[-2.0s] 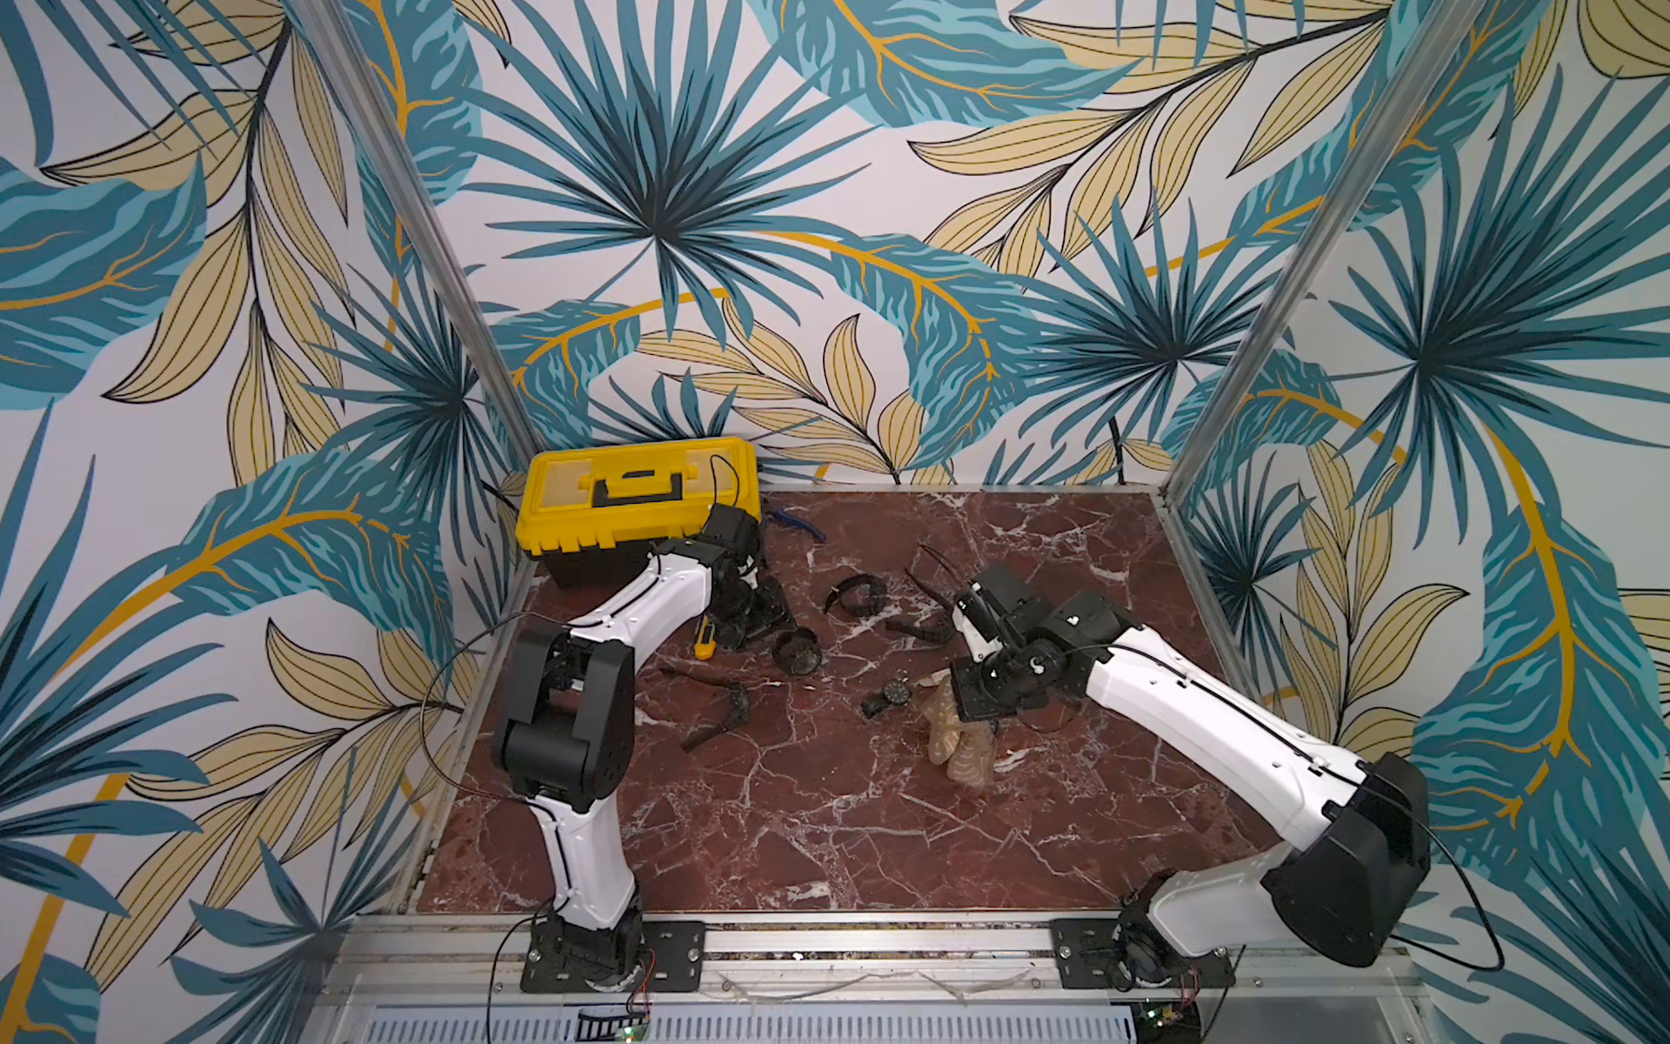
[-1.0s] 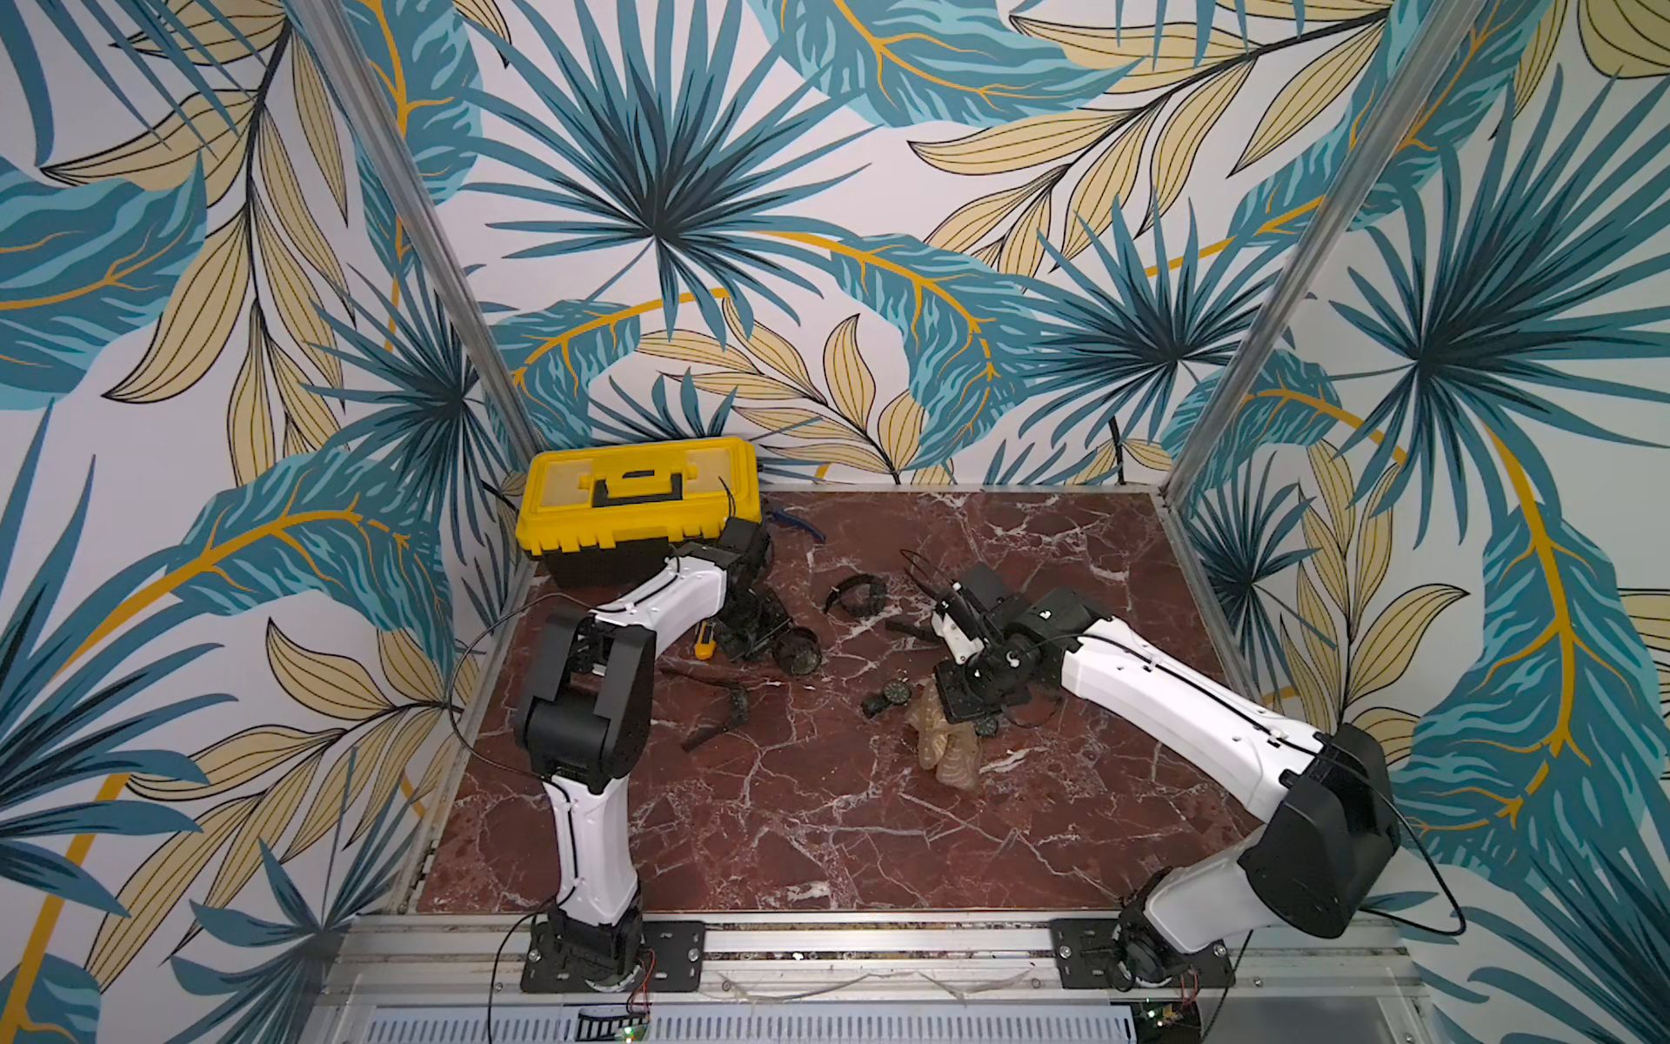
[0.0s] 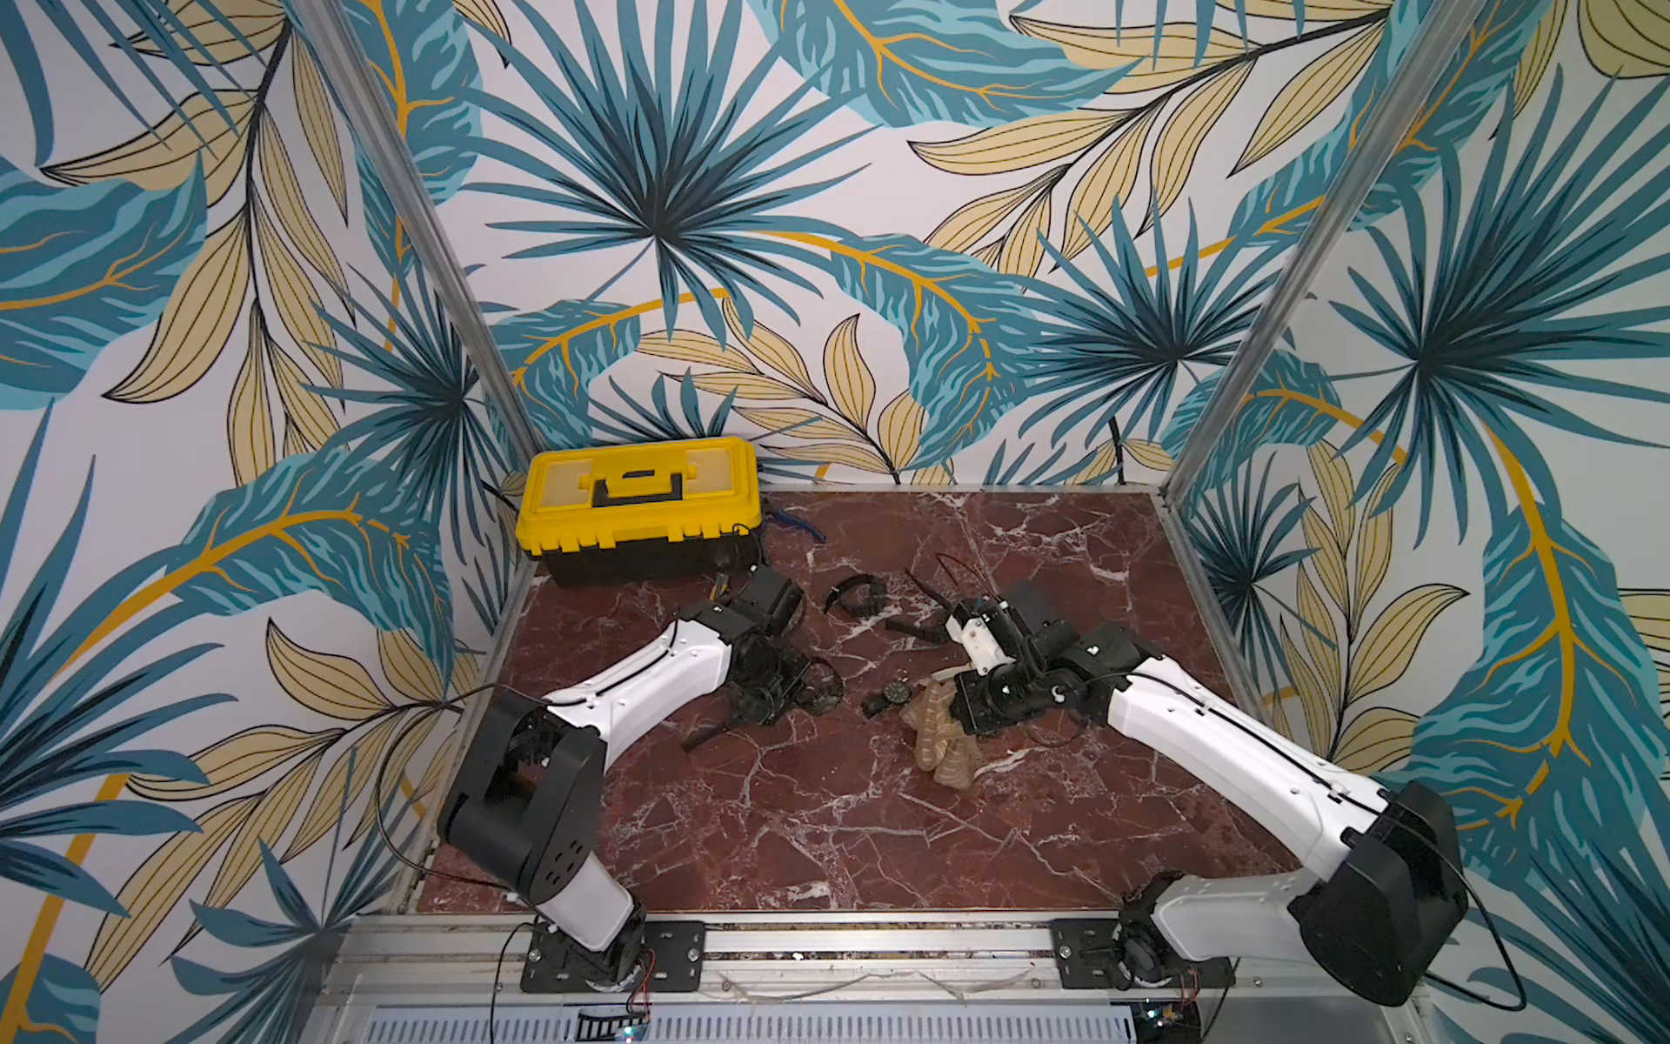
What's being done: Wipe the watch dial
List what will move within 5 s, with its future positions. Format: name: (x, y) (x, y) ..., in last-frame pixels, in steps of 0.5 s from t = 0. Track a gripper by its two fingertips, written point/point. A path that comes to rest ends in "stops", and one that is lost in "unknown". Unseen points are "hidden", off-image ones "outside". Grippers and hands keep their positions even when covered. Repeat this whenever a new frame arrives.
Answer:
brown cloth: (945, 733) (950, 731) (954, 733) (962, 733) (960, 731) (960, 732) (941, 739) (907, 721) (882, 687) stops
chunky black watch: (817, 686) (817, 754) (817, 760) (817, 760) (819, 761) (823, 766) (826, 746) (829, 701) (833, 662) stops
robot's left gripper: (798, 702)/(799, 700) (796, 766)/(802, 756) (797, 750)/(817, 727) (825, 737)/(849, 719) (833, 747)/(856, 732) (837, 754)/(846, 747) (842, 746)/(844, 744) (847, 668)/(849, 666) (851, 638)/(853, 635) (851, 627)/(853, 625) (866, 627)/(868, 625)
robot's right gripper: (952, 714)/(954, 714) (954, 712)/(956, 712) (965, 716)/(966, 716) (971, 713)/(972, 713) (968, 710)/(969, 710) (967, 711)/(968, 711) (956, 715)/(957, 715) (896, 692)/(898, 691) (863, 671)/(864, 671) (860, 671)/(862, 671) (878, 665)/(879, 664)

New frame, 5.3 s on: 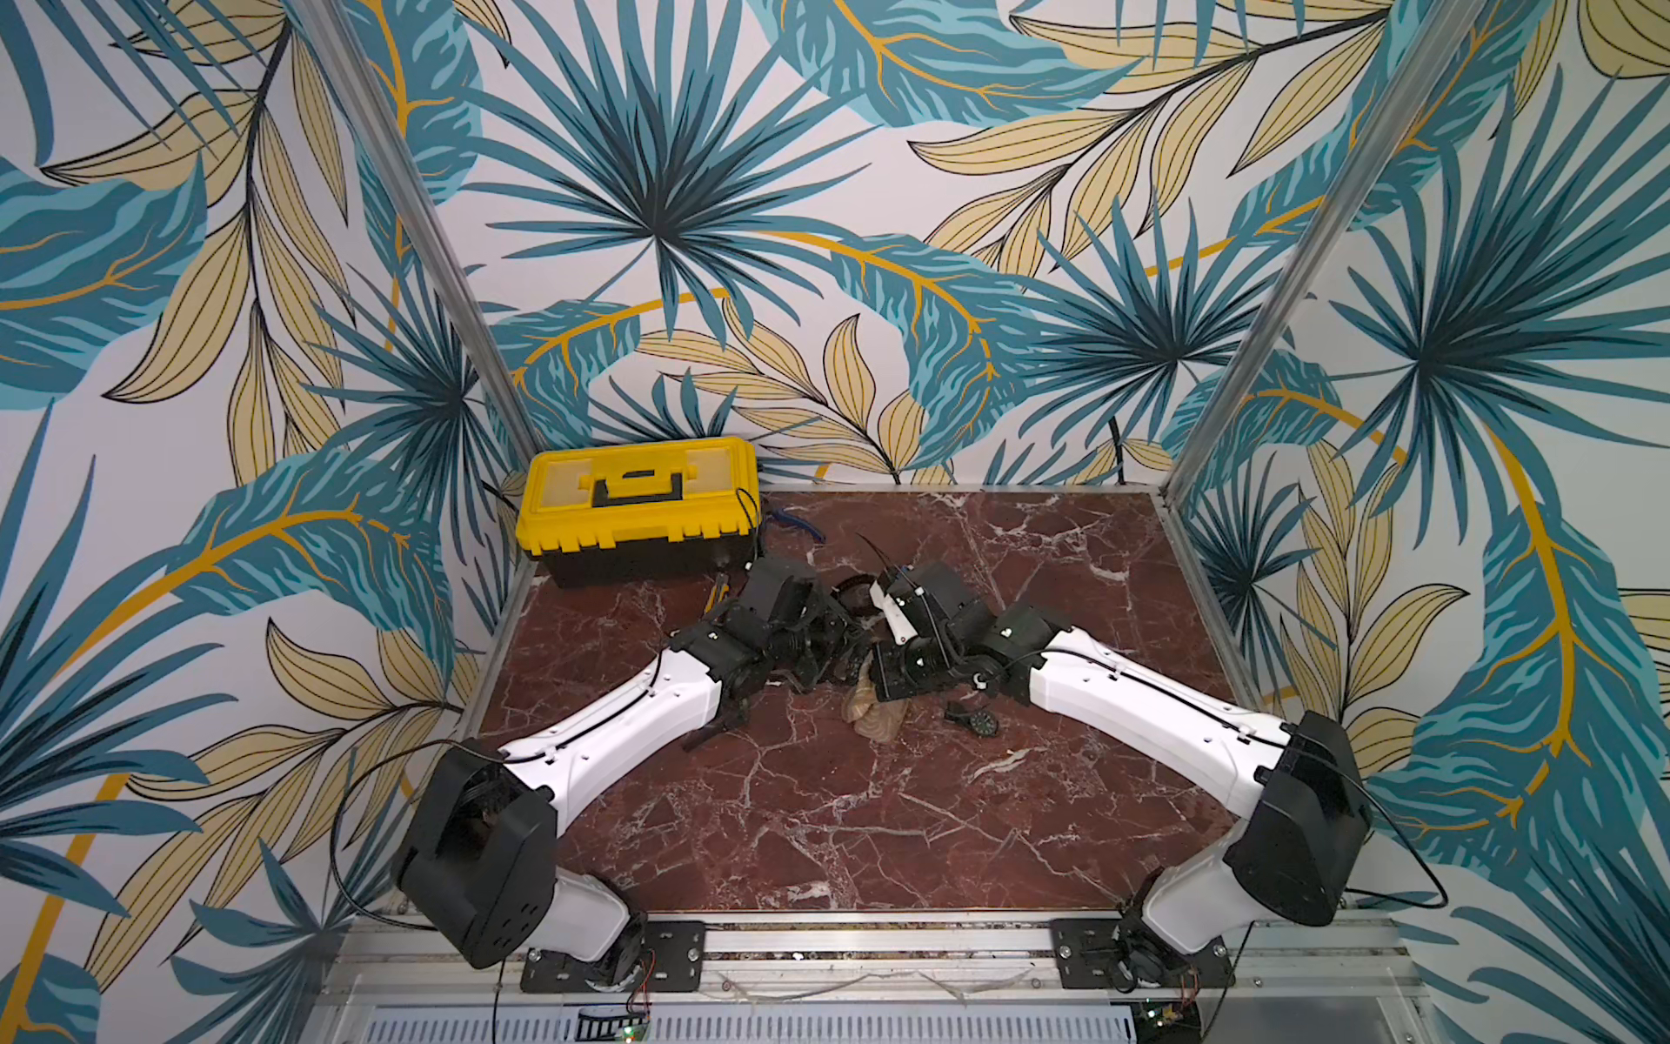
brown cloth: (879, 697) (862, 727) (876, 704) (911, 687) (902, 700) stops
robot's left gripper: (863, 632)/(865, 630) (886, 631)/(887, 628) (881, 624)/(883, 621) (885, 640)/(886, 637) (886, 645)/(887, 643) (886, 640)/(888, 638) (896, 637)/(898, 635) stops
robot's right gripper: (871, 679)/(872, 679) (861, 684)/(862, 684) (890, 668)/(891, 667) (911, 664)/(912, 664) (896, 686)/(897, 686) (895, 682)/(896, 681) (893, 677)/(894, 677) (913, 663)/(914, 663) (930, 681)/(931, 681) (922, 692)/(923, 691) (902, 668)/(903, 668)

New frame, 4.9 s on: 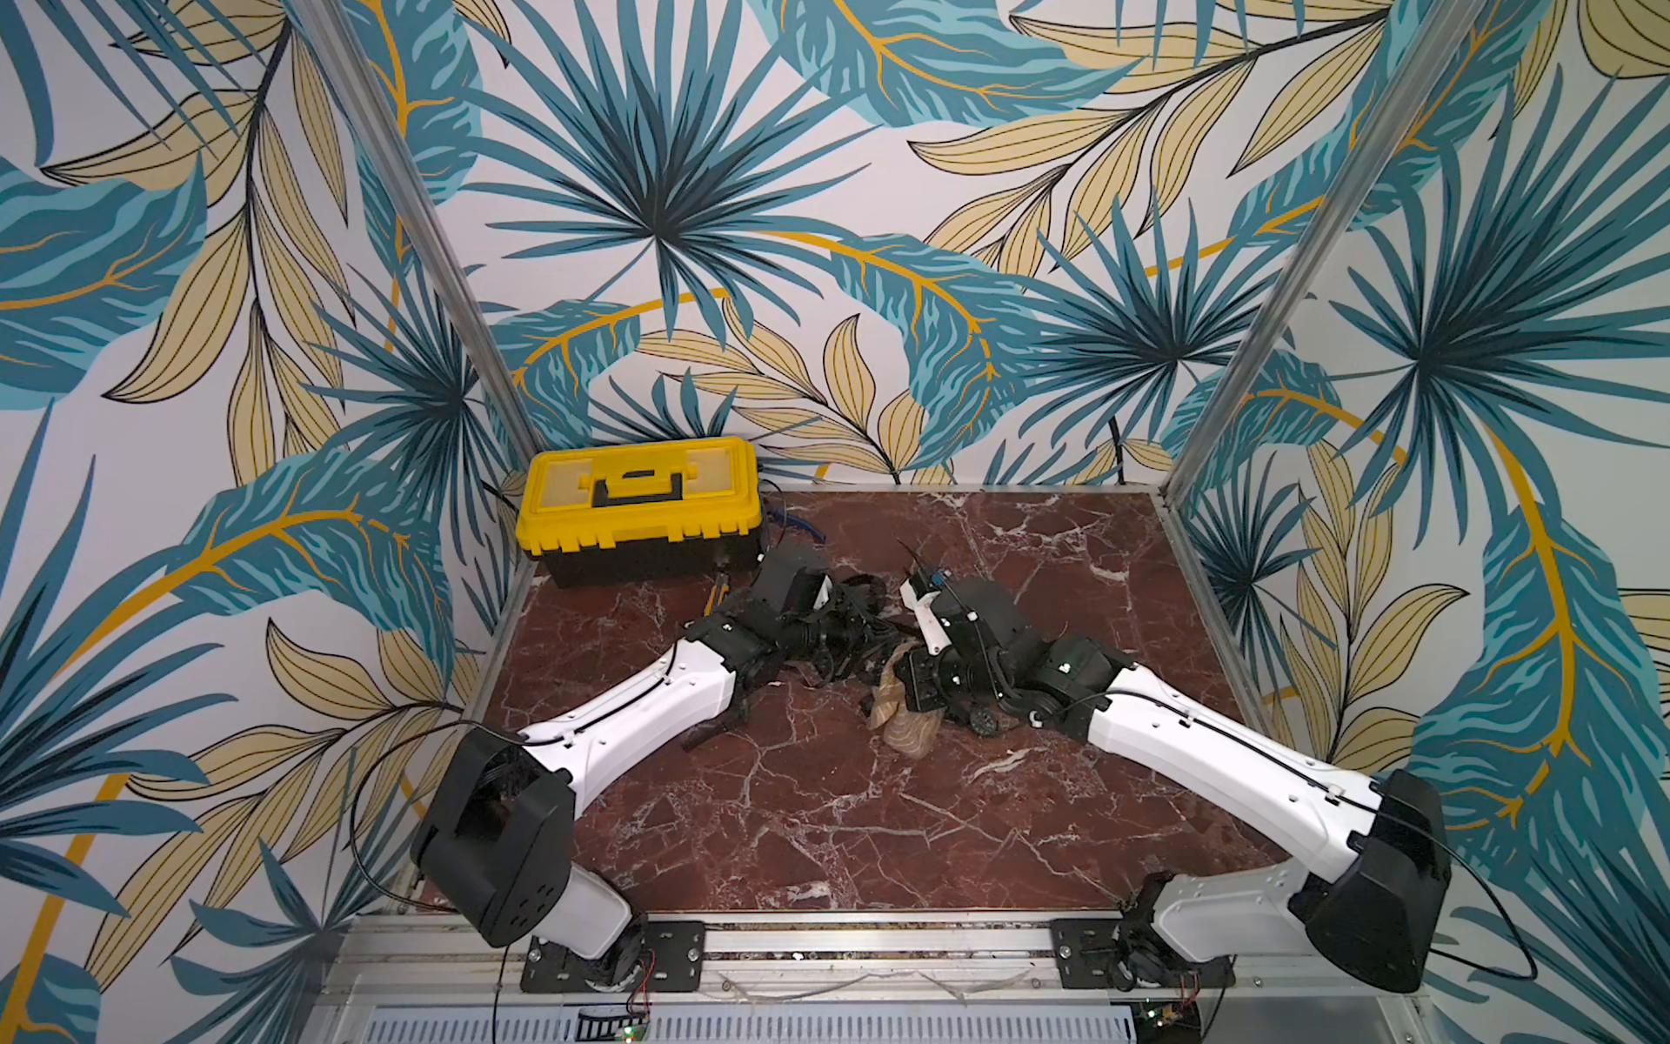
brown cloth: (905, 702) (940, 698) (919, 706) (914, 708) (929, 701) (979, 694) (1045, 674) (1065, 673) (1050, 674) (1051, 673) (1001, 683)
chunky black watch: (874, 647) (884, 656) (885, 654) (885, 647) (881, 649) (863, 668) (831, 671) (822, 658) stops
robot's left gripper: (896, 634)/(898, 631) (902, 632)/(903, 630) (907, 639)/(908, 637) (903, 635)/(905, 633) (908, 630)/(910, 628) (899, 647)/(901, 645) (827, 652)/(829, 650) (839, 634)/(840, 632) (838, 646)/(855, 628) (831, 638)/(852, 617) (747, 645)/(770, 621)
robot's right gripper: (897, 673)/(898, 672) (931, 661)/(932, 661) (922, 692)/(923, 692) (900, 678)/(901, 677) (909, 666)/(910, 665) (980, 666)/(981, 666) (1073, 653)/(1074, 653) (1073, 644)/(1074, 644) (1060, 639)/(1061, 640) (1064, 640)/(1065, 641) (1023, 654)/(1023, 654)

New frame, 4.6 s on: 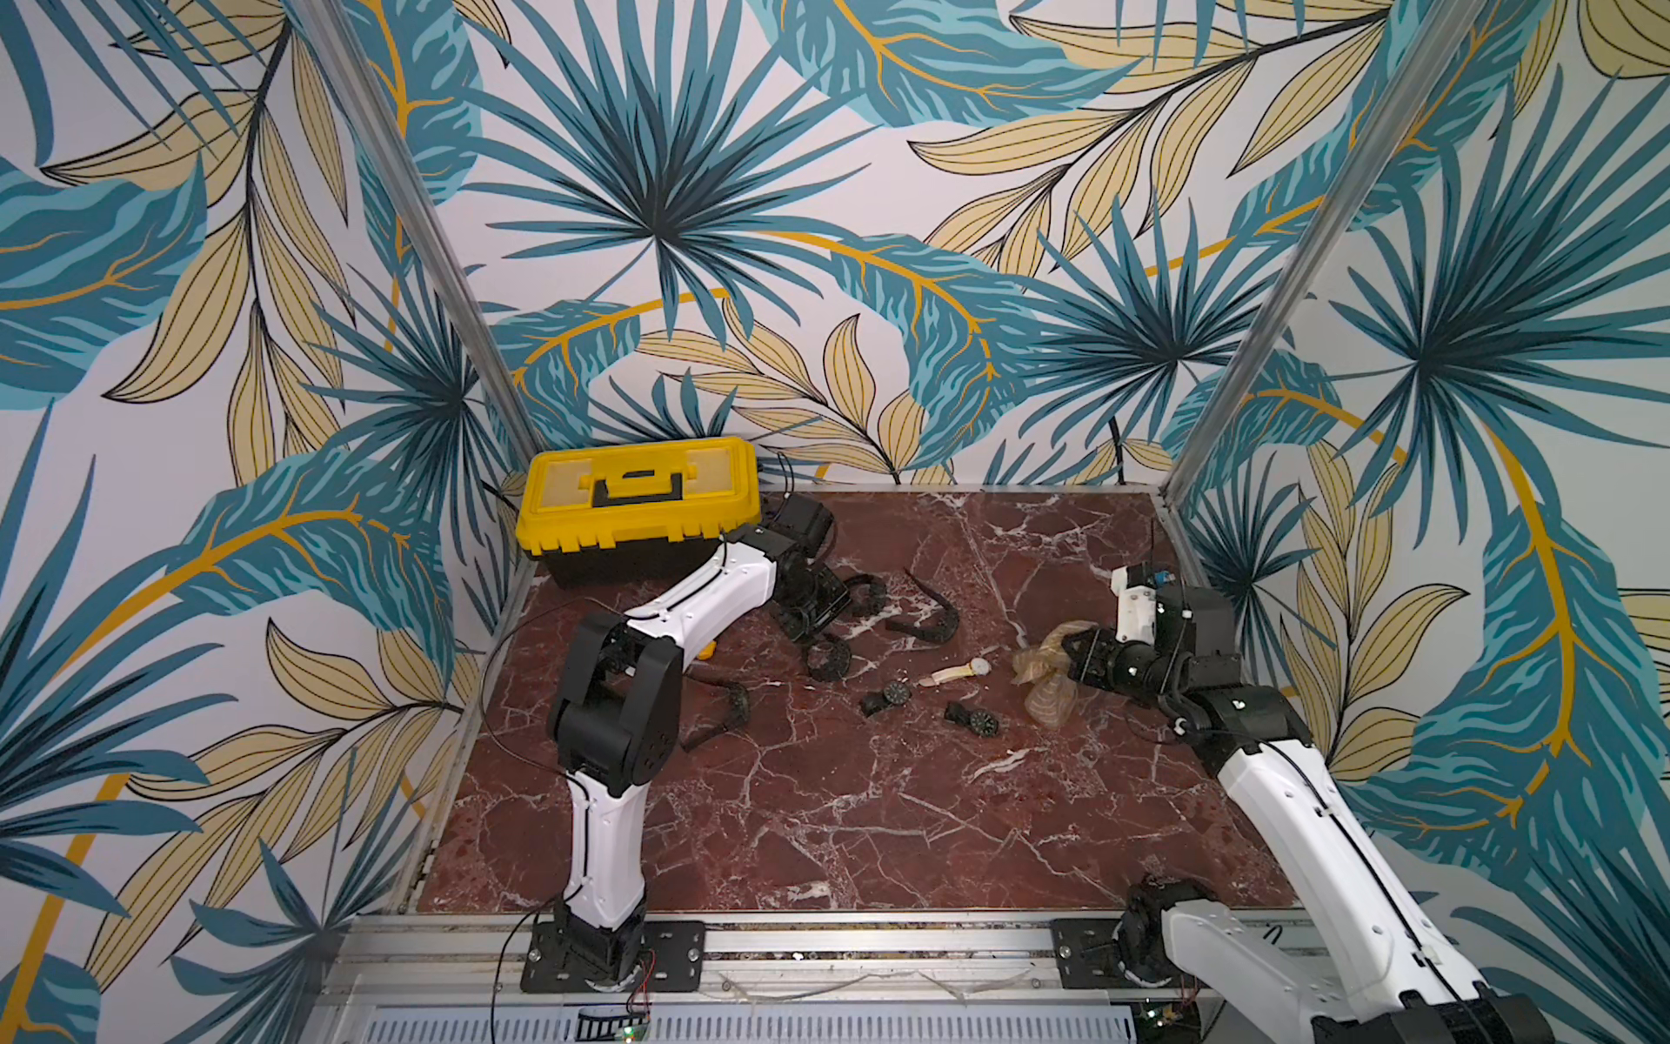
brown cloth: (1052, 673) (988, 686) (974, 691) (973, 686) (968, 684) (968, 684) (920, 682) (871, 679) (861, 677) (860, 669) (859, 660)
dark watch with open strap: (720, 710) (720, 710) (720, 710) (720, 710) (720, 707) (720, 707) (751, 675) (782, 643) (815, 626) stops
robot's left gripper: (826, 635)/(848, 614) (720, 653)/(742, 628) (706, 697)/(727, 672) (715, 691)/(733, 666) (728, 680)/(736, 667) (739, 687)/(743, 681) (751, 684)/(753, 681) (807, 628)/(809, 626) (848, 612)/(850, 609) (844, 606)/(845, 604) (853, 593)/(854, 591)
robot's right gripper: (1064, 644)/(1065, 644) (1005, 658)/(1005, 658) (982, 664)/(983, 664) (974, 657)/(975, 657) (969, 657)/(970, 657) (969, 655)/(970, 655) (962, 658)/(963, 658) (889, 669)/(891, 669) (848, 655)/(849, 655) (836, 659)/(838, 658) (853, 638)/(854, 638)

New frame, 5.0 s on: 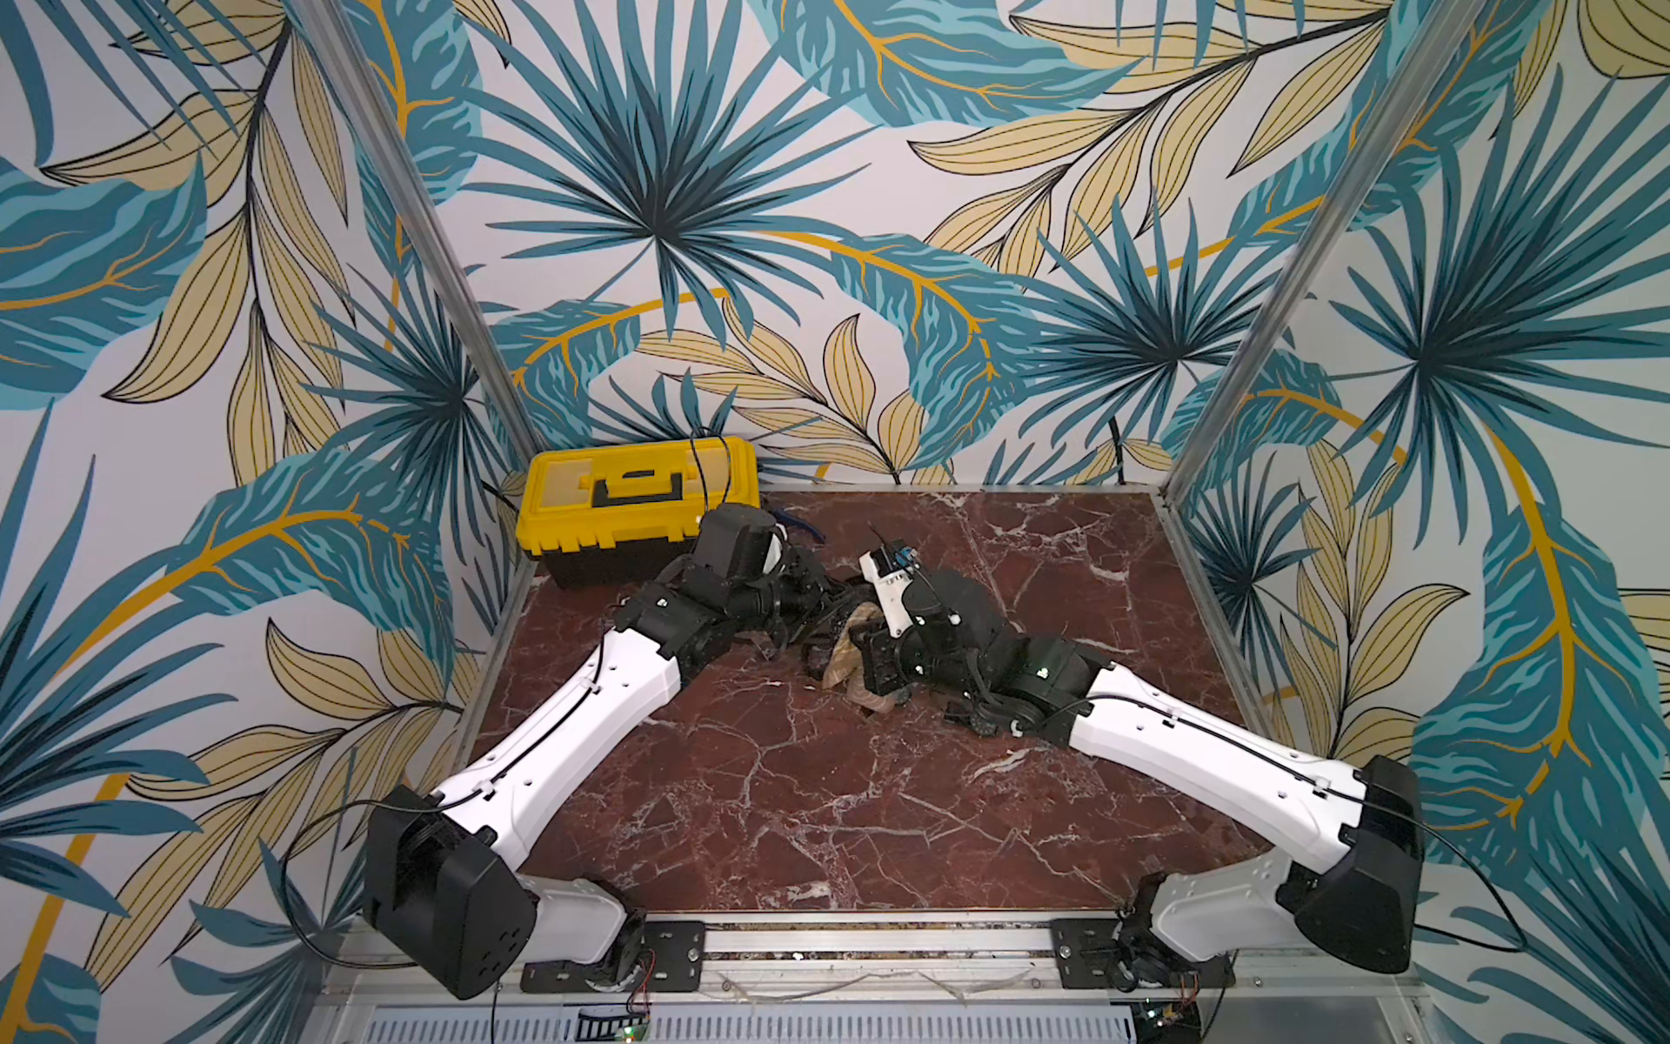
robot's right gripper: (853, 638)/(854, 638) (843, 659)/(845, 659) (860, 644)/(861, 643) (854, 661)/(855, 660) (867, 647)/(868, 647) (859, 663)/(860, 662) (864, 662)/(865, 662) (877, 645)/(878, 645) (869, 662)/(870, 662) (888, 644)/(889, 643) (866, 679)/(867, 678)

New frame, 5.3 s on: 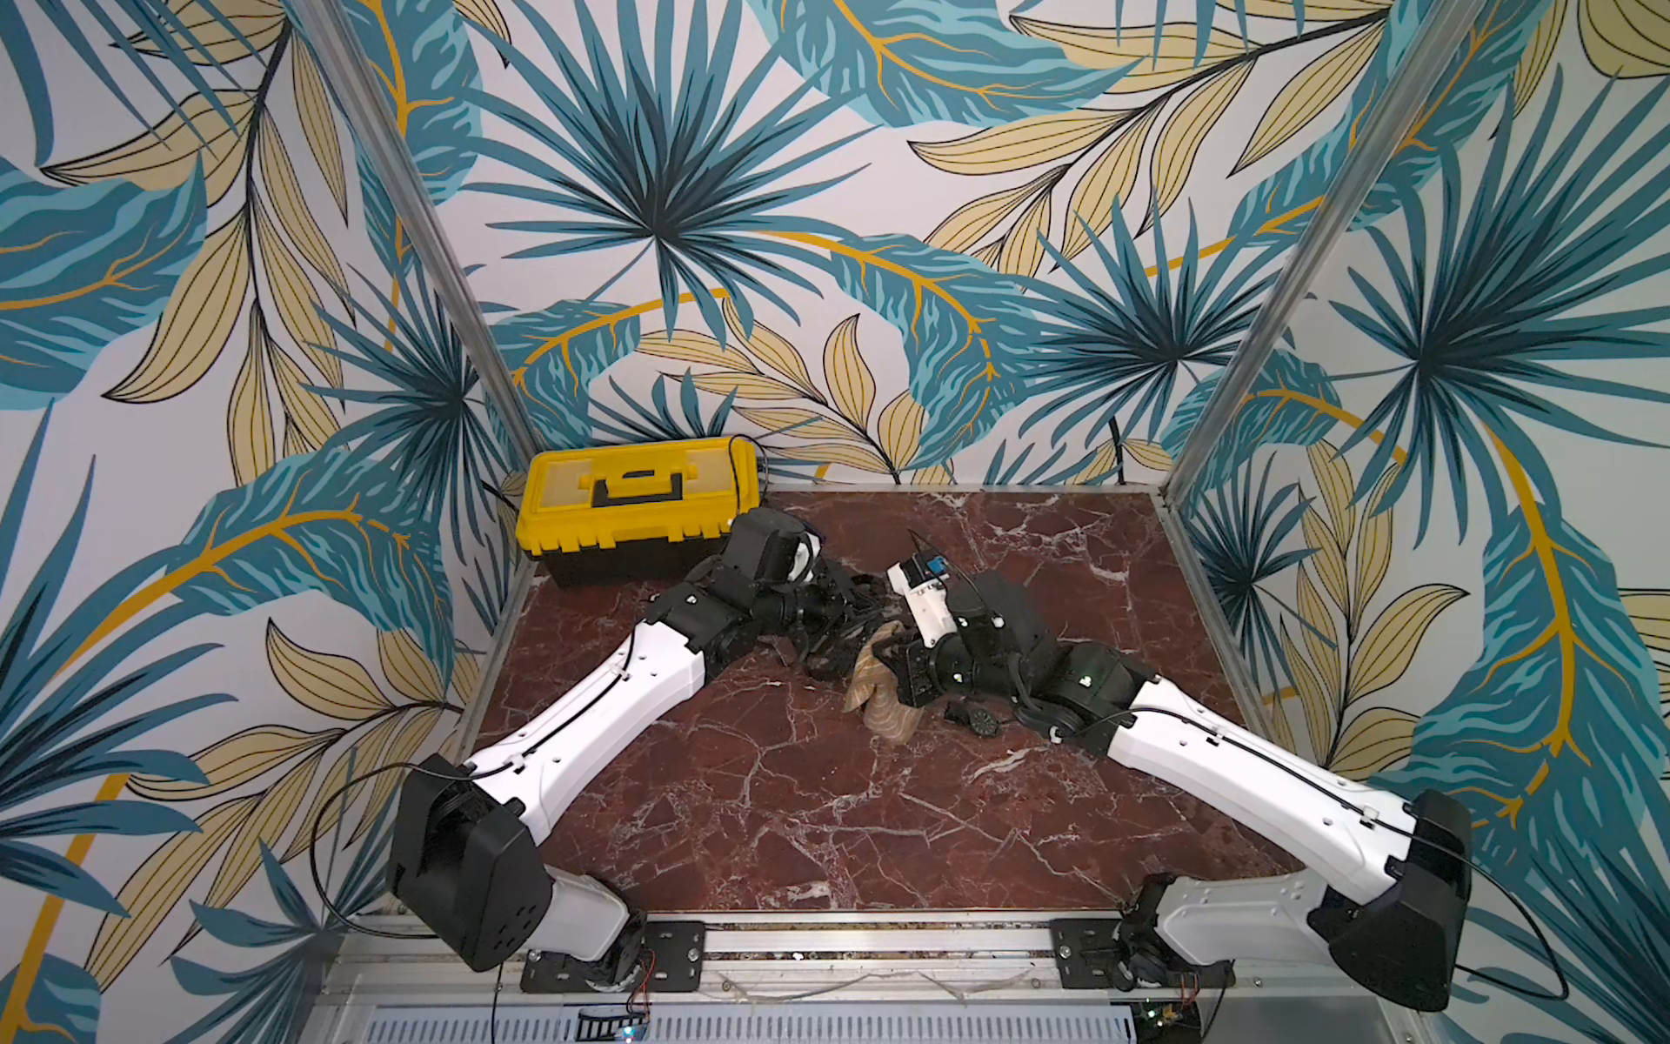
robot's right gripper: (876, 654)/(877, 654) (885, 647)/(886, 647) (871, 661)/(872, 661) (908, 638)/(910, 638) (872, 676)/(873, 675) (895, 626)/(895, 626) (891, 666)/(891, 666) (888, 656)/(889, 656) (884, 686)/(885, 686) stops

